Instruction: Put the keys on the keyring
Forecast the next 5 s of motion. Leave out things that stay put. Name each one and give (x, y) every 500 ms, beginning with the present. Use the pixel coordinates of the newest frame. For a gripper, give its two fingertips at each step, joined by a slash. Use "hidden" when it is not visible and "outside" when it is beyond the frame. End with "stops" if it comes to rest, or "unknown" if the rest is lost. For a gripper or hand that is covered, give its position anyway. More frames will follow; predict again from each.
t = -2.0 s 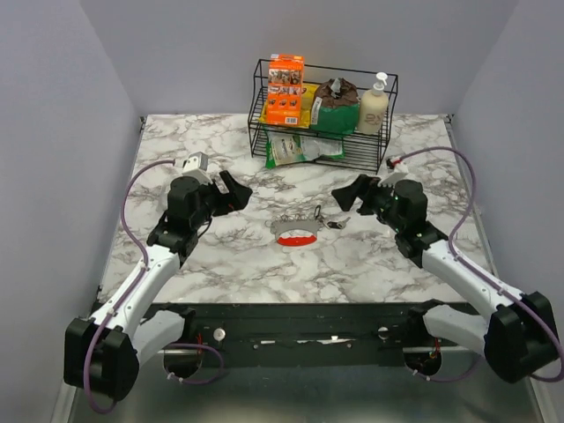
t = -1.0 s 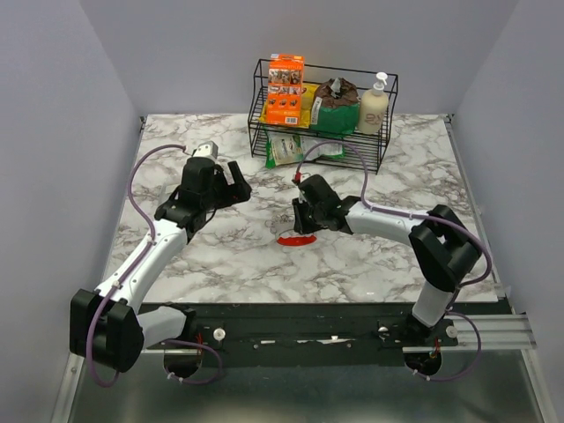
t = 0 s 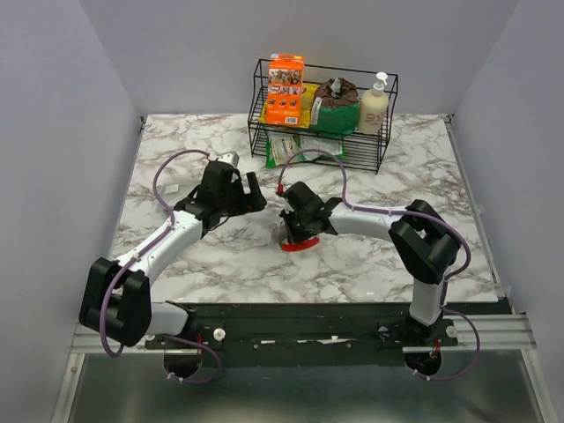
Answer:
robot's left gripper: (240, 206)/(265, 201) (248, 210)/(273, 207) (271, 219)/(288, 218) (281, 231)/(295, 231) (285, 236)/(298, 235) (276, 241)/(290, 240) (263, 231)/(281, 230) (256, 223)/(279, 222) (253, 224)/(276, 223) (251, 230)/(275, 230) (250, 239)/(273, 238)
robot's right gripper: (289, 241)/(289, 241) (310, 241)/(310, 241) (340, 242)/(340, 242) (331, 245)/(331, 245) (320, 237)/(320, 237) (323, 237)/(323, 237) (322, 226)/(331, 225) (312, 230)/(334, 225) (307, 231)/(330, 223) (293, 239)/(314, 230) (286, 250)/(302, 247)

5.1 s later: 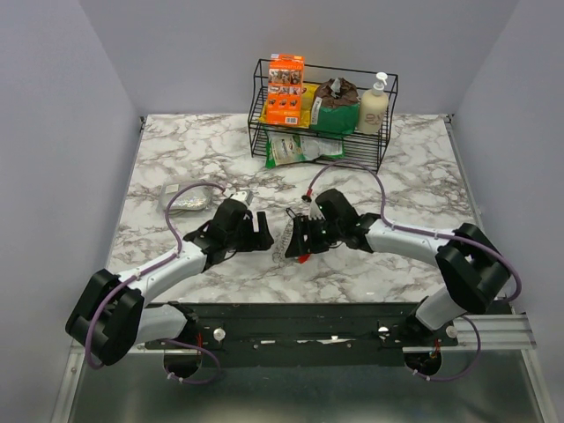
metal keyring holder with red handle: (296, 241) (296, 241) (296, 241) (296, 241) (296, 240) (295, 239) (299, 236) (301, 235) (299, 237) (288, 255) (291, 260)
robot's left gripper: (250, 240)/(272, 239) (248, 243)/(271, 241) (248, 245)/(270, 243) (246, 248)/(269, 246) (246, 249)/(268, 247) (246, 248)/(268, 246) (245, 237)/(267, 237) (247, 229)/(269, 231) (260, 222)/(279, 229) (273, 221)/(287, 232) (278, 221)/(289, 232)
robot's right gripper: (286, 255)/(300, 253) (286, 268)/(295, 270) (281, 266)/(288, 269) (279, 266)/(284, 269) (280, 263)/(282, 264) (284, 261)/(284, 261) (292, 257)/(292, 257) (301, 254)/(301, 254) (301, 242)/(301, 242) (294, 245)/(294, 245) (292, 248)/(292, 248)

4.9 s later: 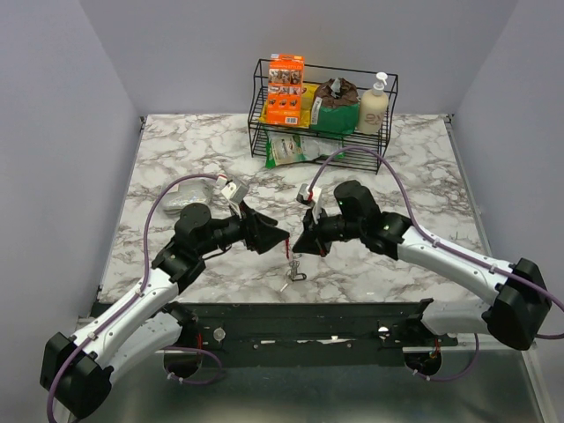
robot's left gripper: (278, 221)/(289, 232) (279, 224)/(288, 233) (282, 227)/(288, 237) (285, 232)/(288, 239) (287, 236)/(289, 239) (289, 237)/(289, 238) stops
robot's right gripper: (293, 249)/(293, 249) (291, 245)/(291, 245) (290, 244)/(290, 244) (291, 241)/(291, 241) (291, 240)/(291, 240) (291, 241)/(291, 241) (291, 243)/(291, 243) (291, 244)/(291, 244) (291, 243)/(291, 243) (291, 251)/(296, 225) (298, 247)/(307, 217)

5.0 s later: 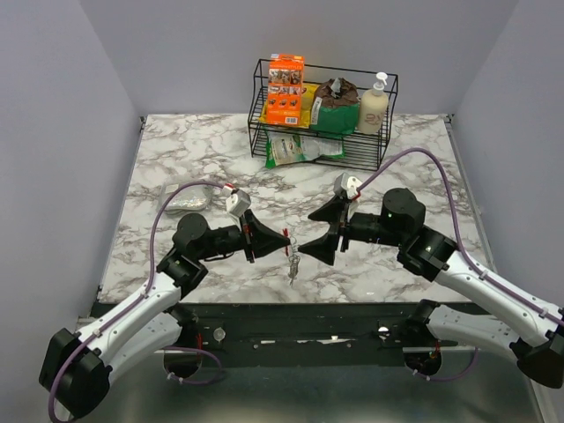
metal keyring holder with red handle: (291, 253) (284, 254) (278, 254) (272, 255) (273, 254) (274, 252) (275, 250) stops
robot's left gripper: (290, 240)/(290, 240) (279, 228)/(279, 228) (269, 235)/(269, 235) (269, 242)/(269, 242) (273, 235)/(273, 235) stops
robot's right gripper: (298, 247)/(307, 217) (299, 244)/(310, 215) (300, 243)/(312, 215) (299, 242)/(312, 214) (303, 225)/(324, 207) (334, 204)/(359, 202) (340, 215)/(365, 215) (341, 215)/(360, 215) (340, 217)/(354, 216) (339, 221)/(350, 220) (339, 223)/(347, 222)

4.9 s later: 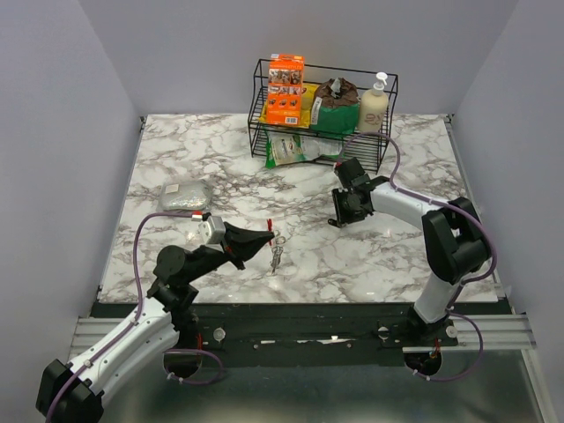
small black-headed key: (337, 223) (336, 222) (330, 224) (321, 228) (316, 230) (316, 231) (316, 231) (317, 232) (317, 232) (317, 234) (311, 238)
robot's right gripper: (339, 223)/(348, 222) (342, 224)/(344, 224) (338, 227)/(338, 227) (322, 232)/(322, 232) (320, 234)/(320, 234) (319, 236)/(323, 234) (319, 237)/(323, 235) (321, 239)/(321, 238) (321, 239)/(321, 239) (319, 236)/(319, 236) (310, 238)/(310, 238)

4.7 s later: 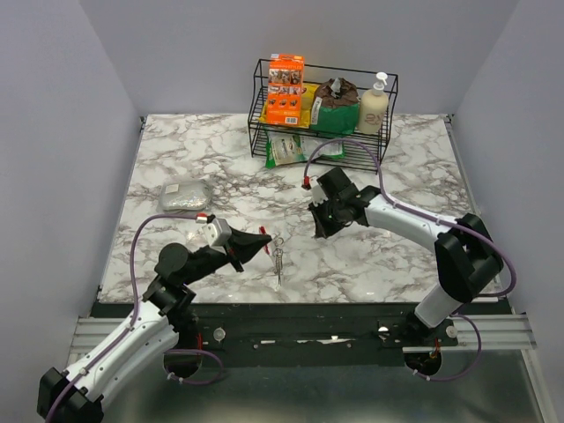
small black-headed key: (316, 235) (308, 240) (300, 245) (297, 244) (300, 233) (299, 233) (294, 236) (289, 239) (286, 242) (284, 245) (283, 248)
robot's left gripper: (271, 237)/(271, 237) (268, 235)/(268, 235) (267, 240)/(267, 240) (269, 246)/(269, 246) (272, 249)/(272, 249) (268, 247)/(268, 247) (271, 246)/(271, 246) stops
robot's right gripper: (317, 235)/(317, 235) (306, 242)/(306, 242) (298, 243)/(298, 243) (298, 241)/(298, 241) (302, 227)/(302, 227) (301, 228)/(301, 228) (298, 230)/(298, 230) (290, 233)/(290, 233) (287, 239)/(287, 239) (285, 243)/(285, 243) (284, 247)/(284, 247)

